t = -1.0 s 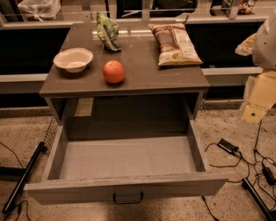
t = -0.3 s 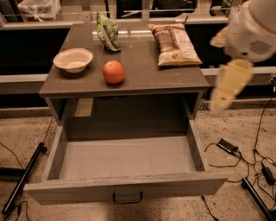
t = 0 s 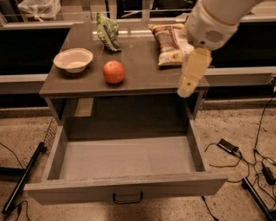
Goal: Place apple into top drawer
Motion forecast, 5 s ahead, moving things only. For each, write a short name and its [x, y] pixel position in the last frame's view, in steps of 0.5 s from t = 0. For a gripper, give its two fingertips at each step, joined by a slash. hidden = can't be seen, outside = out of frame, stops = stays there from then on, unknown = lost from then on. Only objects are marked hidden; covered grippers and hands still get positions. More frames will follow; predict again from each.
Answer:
red apple: [114, 72] [114, 72] [114, 72] [114, 72] [113, 74] [113, 75] [125, 78] [140, 85] [152, 94] [141, 119] [135, 144]
robot gripper with yellow fingers: [183, 95]/[178, 31] [148, 86]/[147, 29] [128, 84]/[127, 33] [117, 84]/[115, 37] [110, 84]/[108, 32] [106, 84]/[105, 44] [119, 88]/[120, 64] [136, 96]/[135, 73] [149, 107]/[144, 82] [138, 133]/[135, 109] [132, 157]/[130, 134]

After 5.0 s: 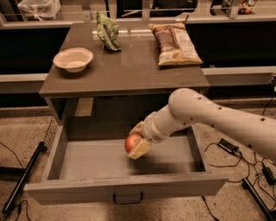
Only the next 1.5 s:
red apple: [135, 144] [135, 148] stops
robot gripper with yellow fingers: [132, 157]/[130, 134] [131, 161]/[131, 138] [130, 163]/[130, 139] [132, 170]/[135, 129]

